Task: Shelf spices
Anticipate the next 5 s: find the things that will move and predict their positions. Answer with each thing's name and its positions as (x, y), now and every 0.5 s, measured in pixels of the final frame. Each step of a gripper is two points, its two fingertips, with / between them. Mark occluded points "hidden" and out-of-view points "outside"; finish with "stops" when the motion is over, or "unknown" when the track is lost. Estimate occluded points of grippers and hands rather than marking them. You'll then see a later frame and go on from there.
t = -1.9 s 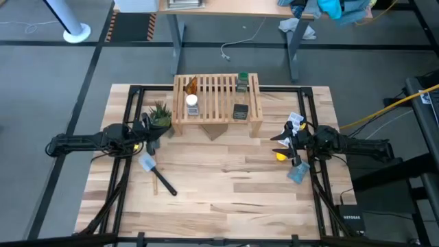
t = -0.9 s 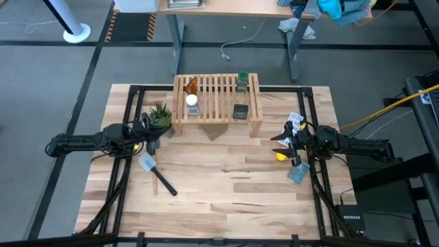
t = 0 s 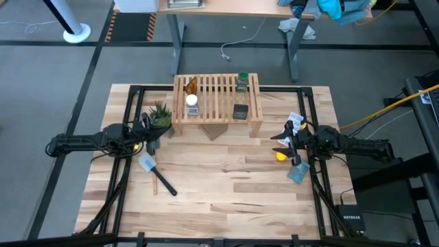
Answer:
dark rectangular spice tin: (240, 112) (240, 112) (240, 112) (240, 112) (240, 112) (240, 112) (240, 112) (240, 112) (240, 112) (239, 113) (233, 127)
robot's right gripper: (272, 148)/(270, 138) (272, 143)/(271, 133) (276, 128)/(278, 118) (273, 122)/(278, 110) (263, 102)/(273, 90) (252, 97)/(258, 85) (250, 114)/(251, 102) (242, 125)/(242, 112) (234, 121)/(236, 111) (234, 120)/(235, 114) (229, 133)/(228, 127)

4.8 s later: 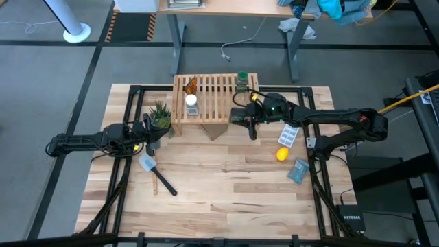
dark rectangular spice tin: (237, 116) (226, 143) (205, 167) (193, 162) stops
robot's right gripper: (232, 123)/(232, 118) (221, 152)/(220, 145) (201, 172)/(201, 166) (188, 165)/(189, 160) (190, 166)/(190, 161) (188, 166)/(190, 154) (184, 168)/(185, 154) (186, 166)/(187, 151) (199, 150)/(200, 134) (239, 122)/(247, 107) (261, 120)/(271, 106)

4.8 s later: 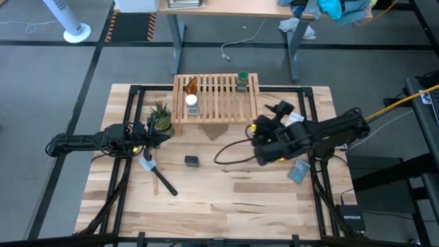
green-lidded spice jar: (242, 82) (242, 82) (242, 82) (242, 82) (242, 82) (241, 82) (240, 83) (238, 83) (236, 103) (234, 136) (224, 150)
robot's right gripper: (255, 120)/(265, 105) (267, 123)/(278, 111) (252, 118)/(260, 104) (259, 90)/(270, 82) (250, 91)/(260, 81) (237, 90)/(245, 80) (230, 86)/(238, 76) (232, 86)/(237, 80) (228, 94)/(233, 87) (225, 140)/(230, 132) (218, 156)/(224, 150)

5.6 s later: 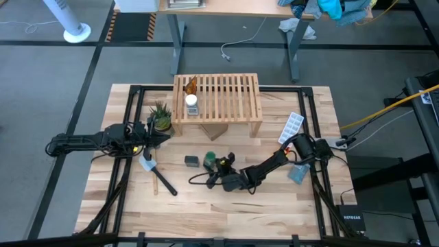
green-lidded spice jar: (209, 161) (205, 162) (204, 162) (202, 166) (203, 165) (207, 159) (211, 152) (211, 150) (209, 151) stops
robot's right gripper: (204, 164)/(209, 157) (198, 167)/(207, 156) (197, 171)/(205, 159) (198, 174)/(204, 162) (199, 170)/(205, 160) (201, 166)/(206, 160) (207, 155)/(213, 150) (205, 155)/(211, 150) (202, 158)/(212, 150) (203, 161)/(211, 151) (206, 160)/(215, 150)

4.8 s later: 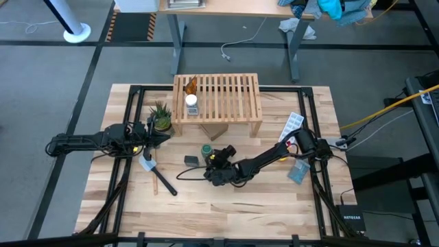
white-lidded spice jar: (192, 105) (192, 105) (192, 105) (192, 105) (192, 105) (192, 105) (195, 104) (198, 104) stops
robot's left gripper: (170, 137)/(170, 137) (171, 143)/(171, 143) (173, 144)/(172, 147) (173, 140)/(172, 147) (171, 119)/(174, 129) (173, 109)/(176, 119) (183, 103)/(186, 113) (194, 103)/(196, 112) (200, 104)/(202, 112) stops
robot's right gripper: (205, 159)/(214, 150) (210, 163)/(218, 152) (218, 165)/(224, 153) stops

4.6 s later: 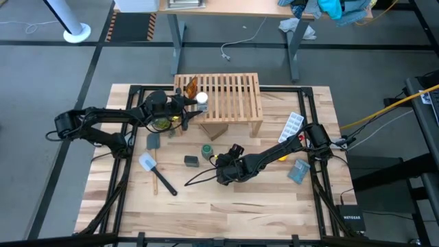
white-lidded spice jar: (202, 103) (200, 103) (195, 103) (186, 111) (181, 123) (180, 136) (179, 142) (181, 141) (183, 141) (185, 140) (189, 137)
robot's left gripper: (200, 104)/(201, 111) (197, 102)/(199, 110) (192, 103)/(194, 110) (181, 110)/(183, 117) (175, 122)/(176, 130) (176, 137)/(177, 144) (176, 144)/(176, 150) (177, 145)/(177, 152) (179, 144)/(180, 151) (183, 140)/(184, 148) (186, 138)/(188, 145)
robot's right gripper: (219, 166)/(225, 155) (219, 166)/(225, 155) (221, 165)/(227, 154) (224, 163)/(230, 152) (227, 165)/(233, 154) (235, 166)/(243, 156) stops

